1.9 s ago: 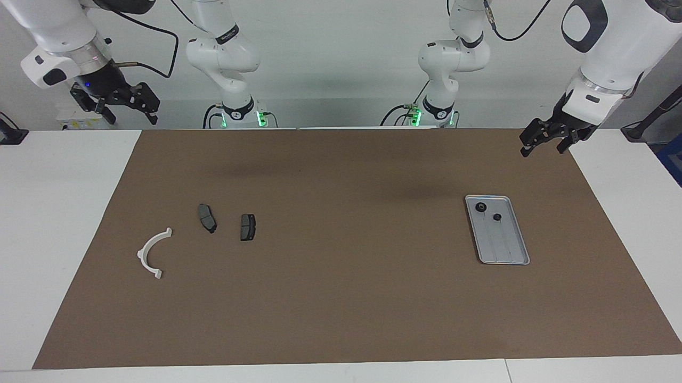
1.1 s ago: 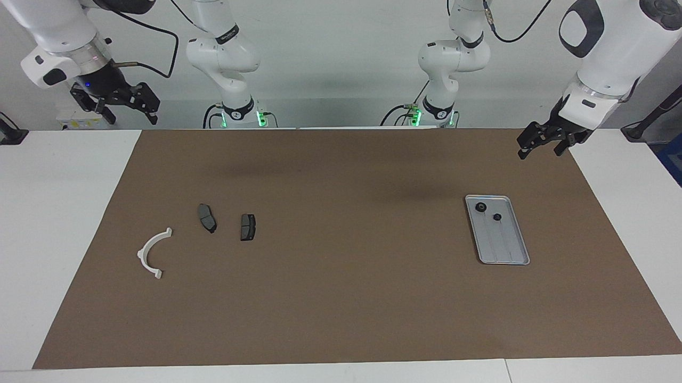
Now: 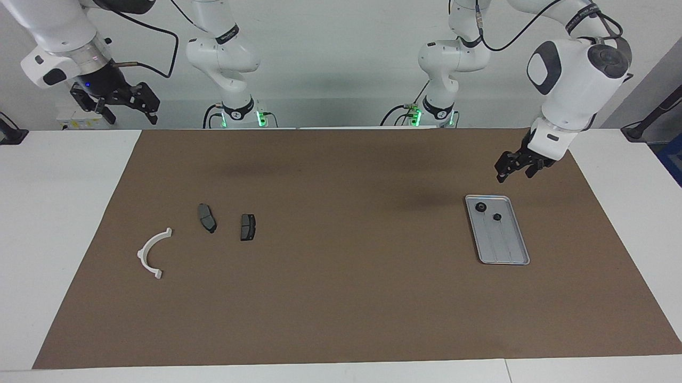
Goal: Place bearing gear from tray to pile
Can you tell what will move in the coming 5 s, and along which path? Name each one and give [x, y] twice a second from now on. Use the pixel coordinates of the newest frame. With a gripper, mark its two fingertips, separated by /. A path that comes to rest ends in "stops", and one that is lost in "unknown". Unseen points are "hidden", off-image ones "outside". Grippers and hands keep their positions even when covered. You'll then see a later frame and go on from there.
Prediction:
larger black bearing gear: [481, 206] [481, 206] [481, 206] [481, 206] [481, 206] [480, 207] [479, 207] [466, 208] [417, 209] [384, 214] [375, 222]
robot's left gripper: [501, 181]/[527, 176] [492, 198]/[507, 195] [483, 204]/[496, 201] [476, 208]/[492, 205] [476, 210]/[490, 206] [474, 211]/[489, 208] [476, 212]/[485, 210] [481, 211]/[490, 209] [419, 211]/[429, 207] [356, 221]/[365, 216] [359, 235]/[367, 229]
robot's right gripper: [114, 121]/[153, 121] [113, 121]/[152, 121] [112, 122]/[152, 122] [109, 132]/[149, 133] [123, 161]/[163, 160] [140, 176]/[180, 175] [140, 177]/[180, 176] [141, 177]/[180, 176] [142, 177]/[182, 176] [149, 179]/[188, 178] [150, 179]/[189, 178]

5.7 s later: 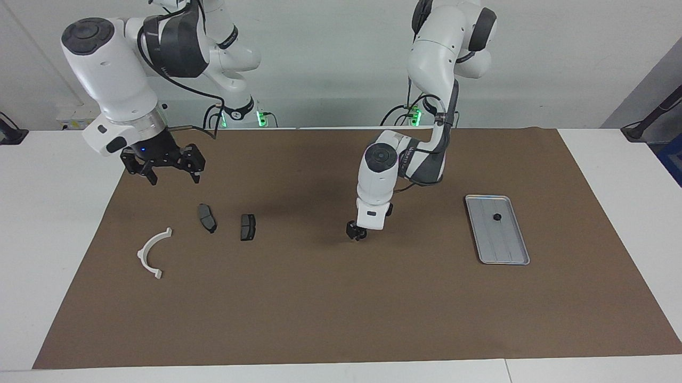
smaller black bearing gear: [498, 217] [498, 217] [498, 217] [498, 217] [498, 217] [498, 217] [498, 217] [489, 217] [478, 216] [464, 216] [465, 217]
robot's left gripper: [357, 239]/[377, 226] [414, 230]/[432, 221] [473, 217]/[493, 212] [491, 222]/[510, 220] [492, 219]/[508, 218] [491, 219]/[508, 218] [495, 219]/[501, 219] [496, 220]/[503, 219] [477, 218]/[483, 217] [461, 218]/[467, 216] [465, 218]/[471, 216]
robot's right gripper: [156, 182]/[196, 180] [187, 184]/[226, 183] [256, 182]/[292, 176] [290, 200]/[323, 194] [323, 207]/[353, 202] [335, 221]/[366, 217] [343, 234]/[372, 230] [349, 233]/[377, 230] [352, 235]/[379, 233] [352, 236]/[378, 233] [353, 239]/[371, 237]

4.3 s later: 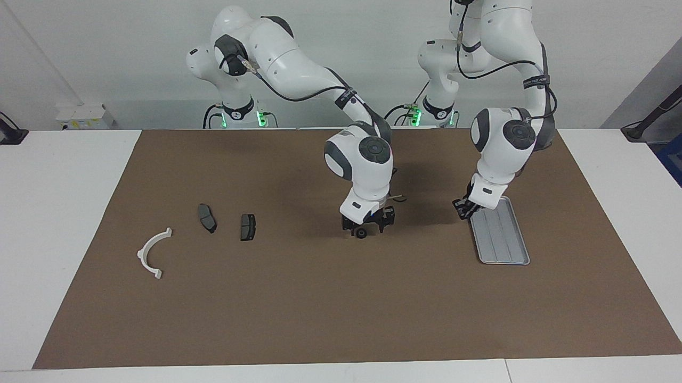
larger black bearing gear: [361, 233] [361, 233] [361, 233] [356, 234] [326, 237] [246, 247] [198, 253] [192, 254] [200, 253] stops
smaller black bearing gear: [464, 216] [465, 217] [465, 217] [460, 217] [432, 218] [374, 226] [362, 233] stops
robot's left gripper: [463, 218]/[469, 216] [464, 218]/[470, 216] [464, 218]/[470, 216] [459, 219]/[465, 216] [430, 218]/[436, 216] [367, 231]/[373, 228] [361, 237]/[367, 233] [352, 234]/[358, 231] [354, 238]/[360, 234] [353, 242]/[369, 233] [402, 235]/[425, 218]
robot's right gripper: [353, 234]/[380, 231] [350, 238]/[376, 235] [356, 239]/[368, 238] [355, 239]/[365, 239] [324, 241]/[336, 240] [242, 251]/[255, 250] [182, 258]/[195, 256] [186, 259]/[198, 257] [195, 258]/[206, 256] [196, 259]/[207, 257] [191, 259]/[213, 254]

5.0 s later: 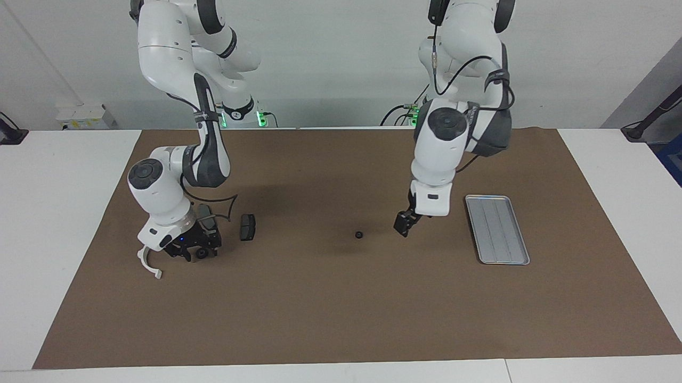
robot's left gripper: [404, 235]/[427, 217] [463, 200]/[488, 184] [526, 149]/[553, 137] [516, 152]/[544, 142] [513, 151]/[541, 142] [513, 151]/[542, 143] [508, 151]/[537, 143] [508, 150]/[538, 143] [506, 150]/[537, 144] stops
robot's right gripper: [191, 259]/[213, 254] [192, 240]/[223, 235] [252, 219]/[285, 212] [319, 205]/[346, 200] [341, 215]/[366, 210] [345, 229]/[369, 224] [346, 234]/[370, 229] [347, 236]/[368, 231] [350, 238]/[371, 233] [356, 239]/[365, 237] [355, 240]/[362, 239]

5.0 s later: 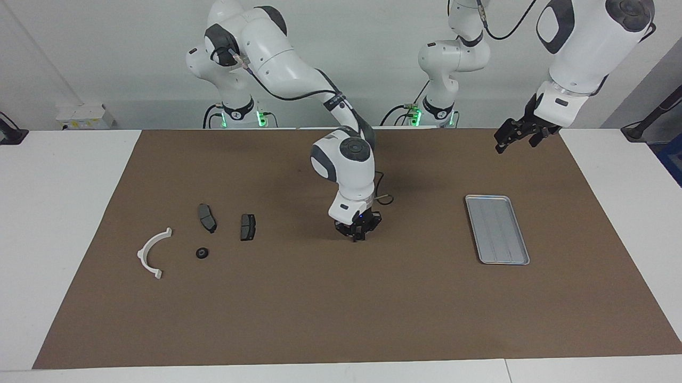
smaller black bearing gear: [358, 236] [327, 240] [255, 243] [215, 249] [221, 255] stops
robot's right gripper: [355, 240]/[362, 239] [323, 243]/[331, 242] [241, 243]/[250, 242] [211, 251]/[220, 249] [217, 258]/[225, 256] [219, 260]/[227, 259] [220, 260]/[230, 258] [205, 244]/[236, 238] [157, 180]/[198, 178] [120, 149]/[163, 148] [115, 138]/[156, 138]

